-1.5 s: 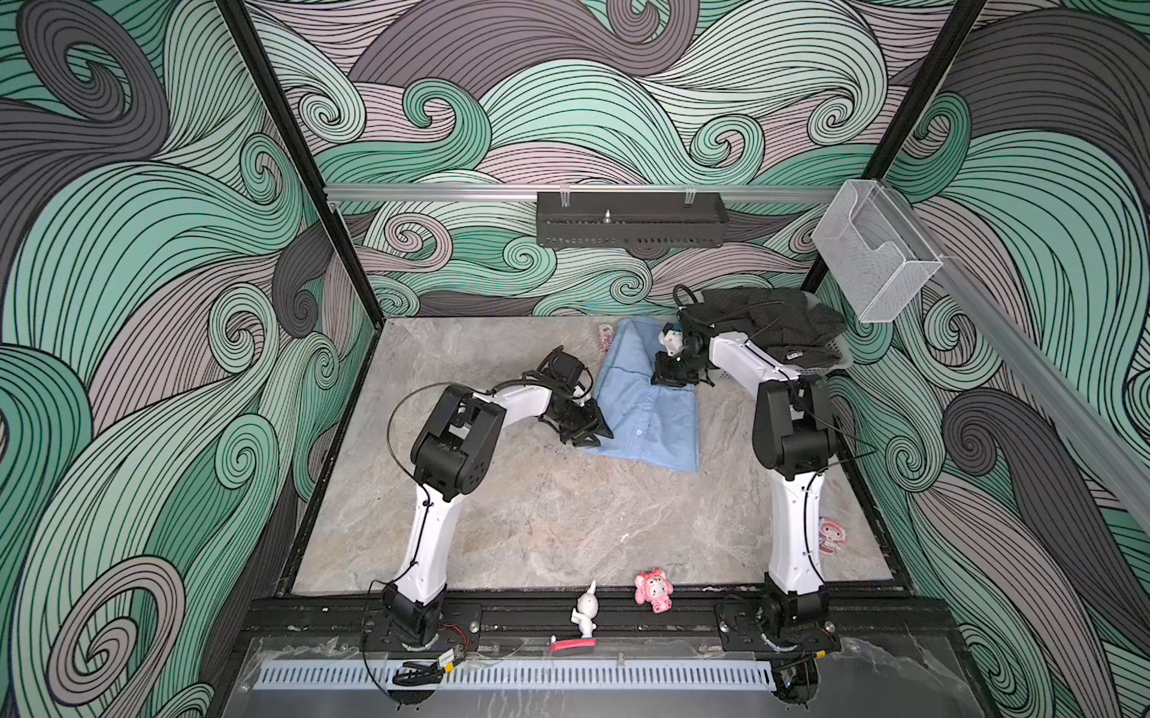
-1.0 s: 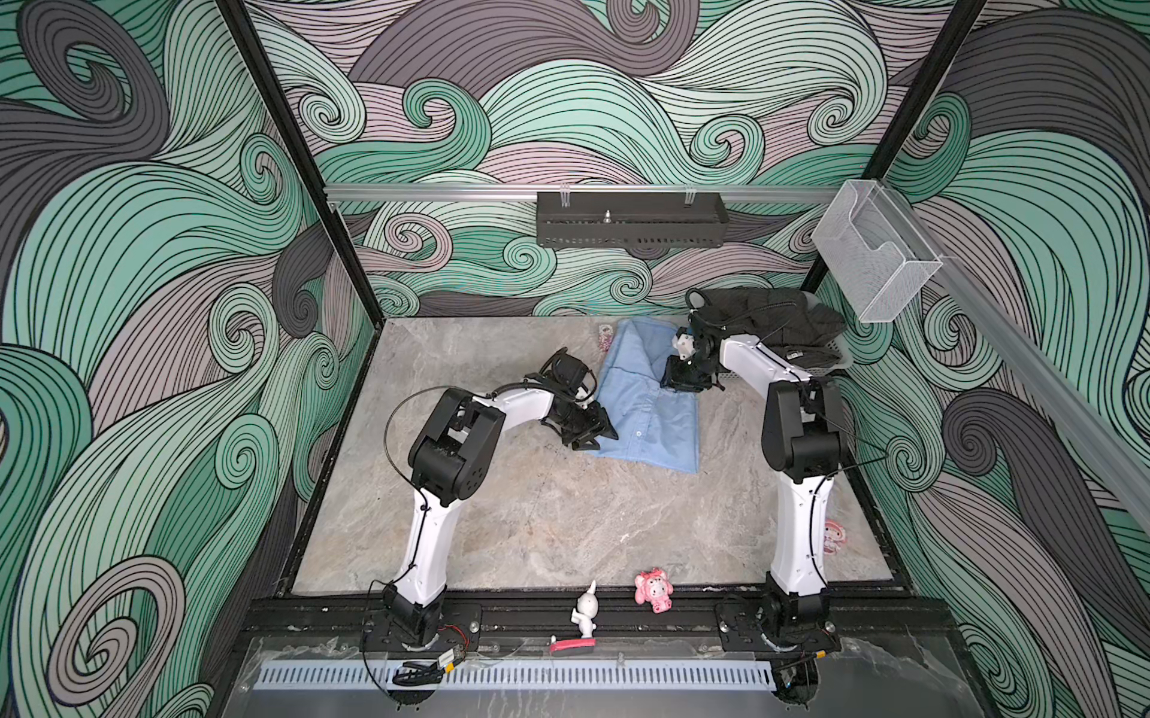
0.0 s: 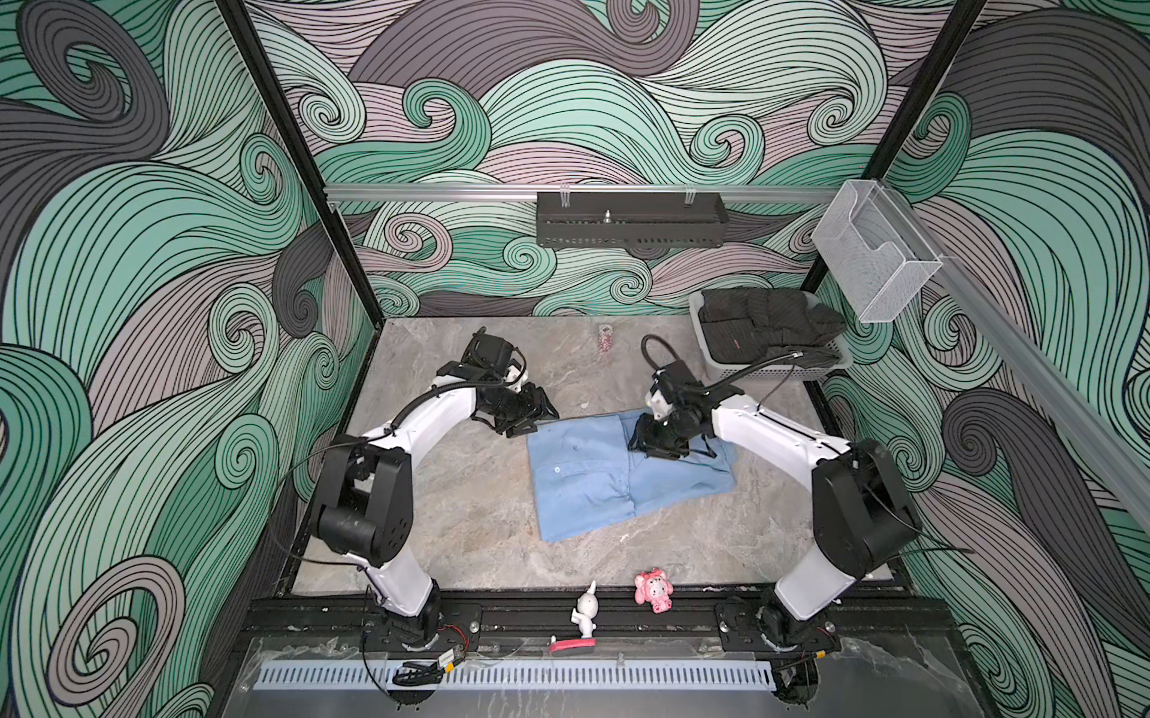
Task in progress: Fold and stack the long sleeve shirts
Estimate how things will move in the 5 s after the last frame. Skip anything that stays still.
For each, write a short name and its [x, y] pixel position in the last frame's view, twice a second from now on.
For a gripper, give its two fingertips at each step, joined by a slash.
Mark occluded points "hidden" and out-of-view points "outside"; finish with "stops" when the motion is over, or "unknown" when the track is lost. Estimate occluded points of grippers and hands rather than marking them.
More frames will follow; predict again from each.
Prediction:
light blue shirt: [620, 470] [604, 469] [588, 467] [580, 467] [578, 467] [575, 467] [573, 467] [576, 465] [584, 464] [593, 460] [598, 456]
robot's left gripper: [539, 429]/[559, 417] [558, 487]/[579, 476] [515, 468]/[541, 455] [463, 447]/[489, 433] [471, 469]/[496, 452] [482, 469]/[501, 455] [498, 471]/[508, 462] [513, 443]/[513, 443] [552, 451]/[553, 451] stops
robot's right gripper: [630, 448]/[647, 452] [673, 453]/[688, 458] [631, 469]/[645, 472] [592, 432]/[607, 433] [577, 465]/[580, 466] [577, 465]/[579, 465] [574, 465]/[575, 465] [562, 464]/[563, 464] [556, 464]/[556, 465] [588, 438]/[599, 443] [668, 443]/[681, 450]

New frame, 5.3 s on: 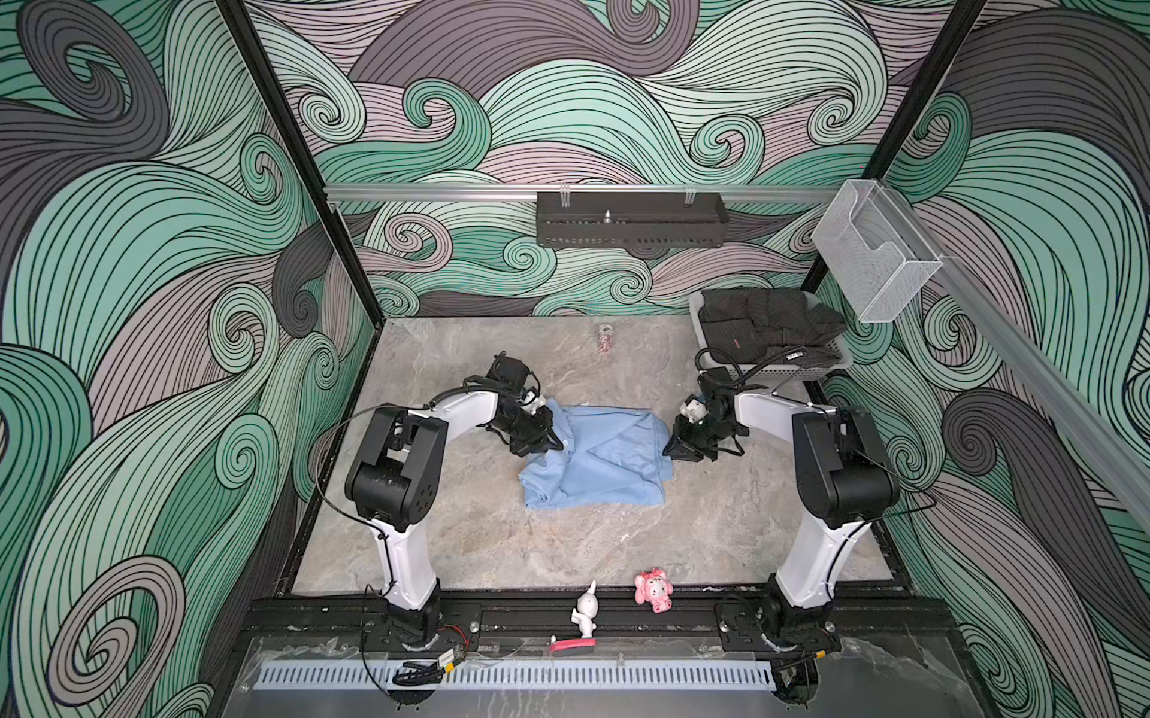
robot's left gripper: [562, 449]/[562, 448] [600, 427]/[600, 427] [631, 440]/[632, 439] [645, 442]/[646, 442] [642, 448]/[651, 448] [641, 409]/[663, 407] [604, 438]/[623, 432] [602, 440]/[626, 432] [604, 437]/[627, 429] [598, 447]/[620, 440] [583, 453]/[604, 443]
robot's right gripper: [664, 453]/[669, 456] [660, 454]/[663, 456] [659, 456]/[661, 458] [658, 457]/[660, 458] [658, 456]/[660, 458] [672, 424]/[686, 431] [651, 438]/[659, 442] [651, 427]/[661, 432] [638, 417]/[643, 420] [650, 428]/[659, 433] [653, 500]/[658, 503]

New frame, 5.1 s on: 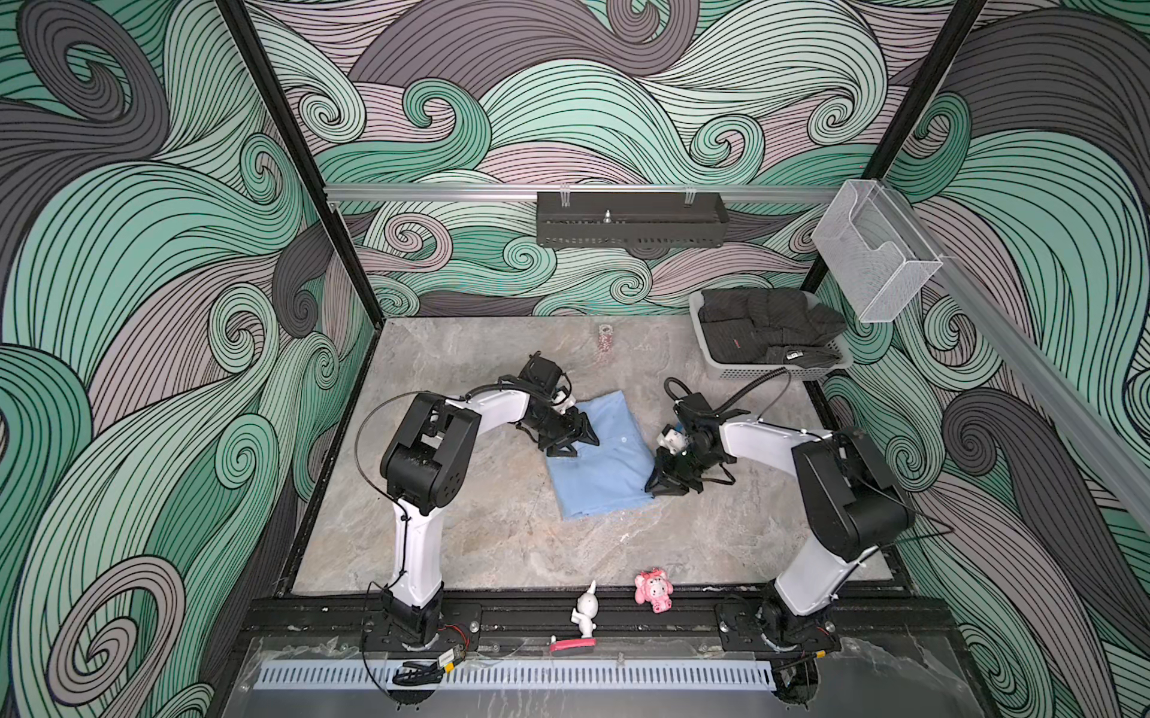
light blue shirt: [598, 456] [559, 447] [559, 447] [557, 445] [555, 443] [552, 439] [546, 425] [547, 427] [563, 452] [625, 468] [636, 472]
robot's left gripper: [576, 453]/[596, 443] [532, 439]/[556, 428] [524, 430]/[554, 444] [528, 464]/[565, 492] [546, 475]/[574, 509] [555, 453]/[581, 486] [559, 446]/[577, 465] [567, 457]/[568, 458] [597, 477]/[598, 478] [645, 443]/[646, 443] [591, 463]/[591, 463]
robot's right gripper: [645, 490]/[651, 493] [604, 448]/[612, 450] [627, 428]/[639, 425] [655, 448]/[664, 447] [671, 460]/[680, 459] [675, 460]/[685, 460] [674, 461]/[685, 461] [672, 453]/[682, 453] [683, 443]/[694, 444] [709, 419]/[721, 422] [698, 430]/[716, 435]

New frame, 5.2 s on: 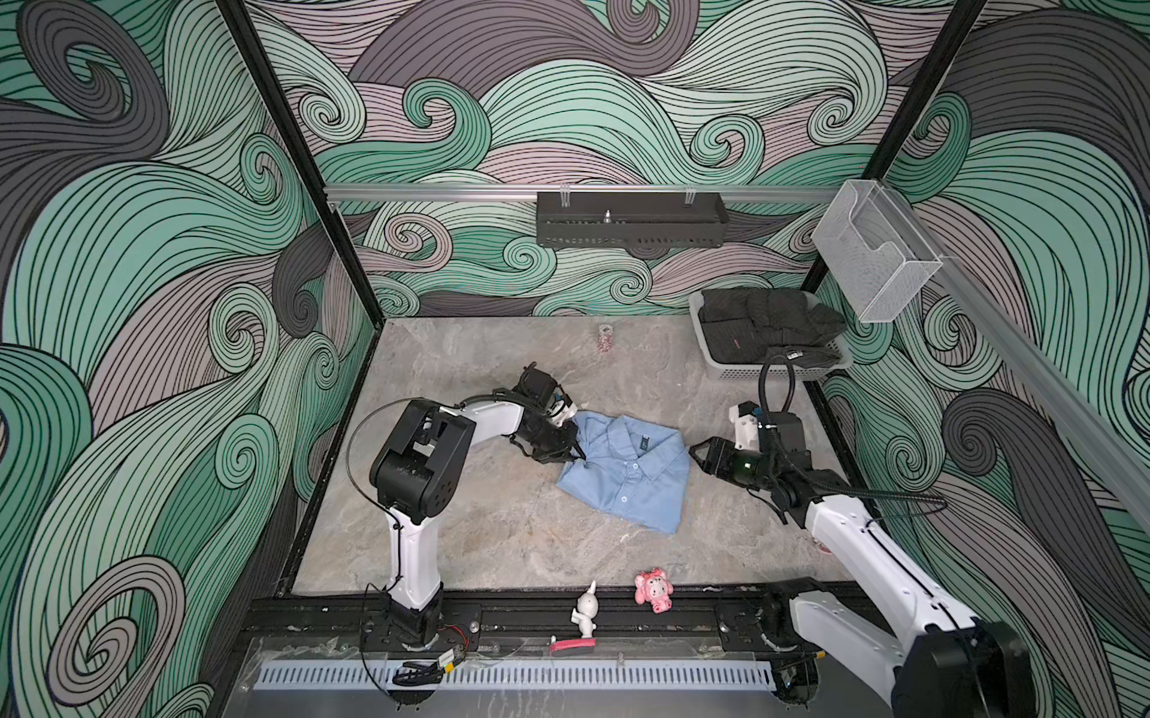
light blue shirt: [627, 470] [622, 468] [611, 461] [612, 470] [613, 471] [613, 471] [611, 465] [605, 460] [596, 458] [567, 442] [531, 422]
robot's left gripper: [582, 460]/[583, 459] [579, 461]/[580, 461] [575, 464]/[576, 463] [553, 458]/[571, 451] [553, 441]/[573, 436] [566, 438]/[577, 436] [567, 432]/[568, 431] [549, 428]/[550, 428] [536, 430]/[548, 427] [579, 450]/[605, 453] [556, 453]/[582, 457]
robot's right gripper: [690, 451]/[708, 458] [650, 469]/[665, 481] [613, 443]/[631, 446] [658, 464]/[681, 468] [660, 460]/[677, 465] [662, 456]/[663, 456] [660, 444]/[660, 444] [651, 440]/[653, 440] [651, 434]/[667, 436] [662, 439]/[679, 440] [667, 435]/[684, 437]

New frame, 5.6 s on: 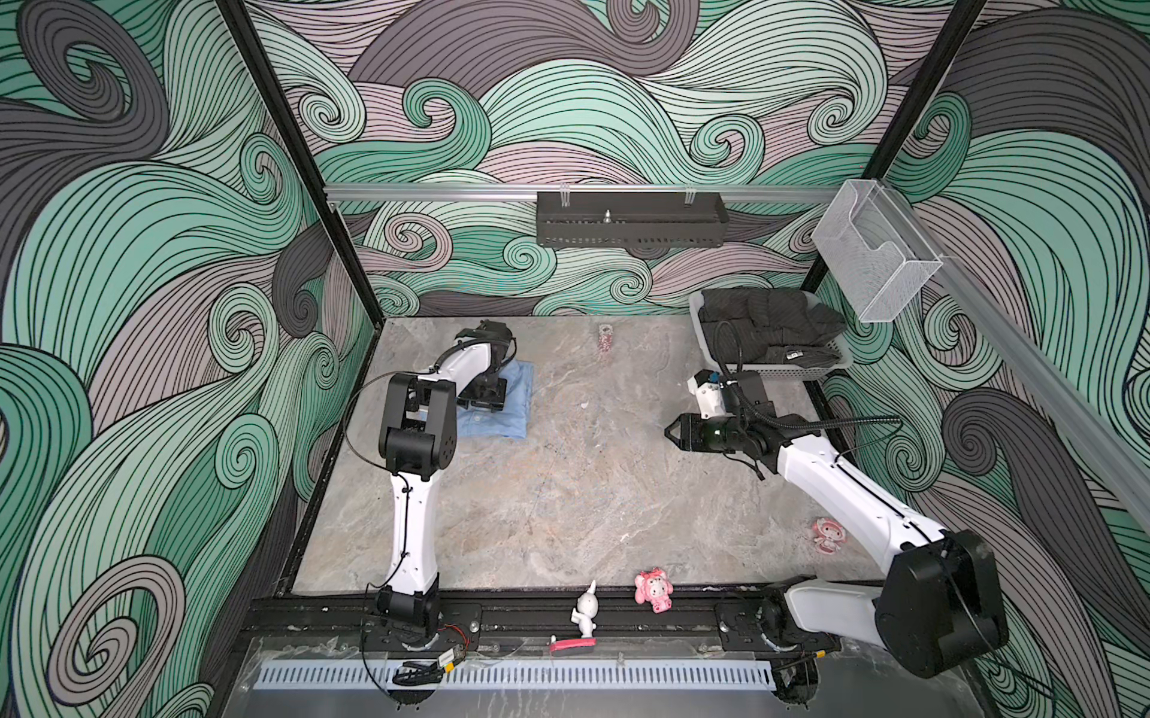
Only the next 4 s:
light blue shirt: [489, 398] [443, 366] [428, 355] stops
robot's left gripper: [467, 407]/[490, 410] [427, 371]/[449, 374] [417, 362]/[442, 362] [399, 396]/[440, 380] [389, 425]/[430, 404] [387, 447]/[427, 426] [407, 429]/[448, 419] stops
robot's right gripper: [666, 432]/[682, 434] [658, 430]/[673, 432] [662, 422]/[679, 423] [705, 419]/[738, 416] [734, 423]/[769, 425] [716, 421]/[750, 422] [716, 409]/[759, 412] stops

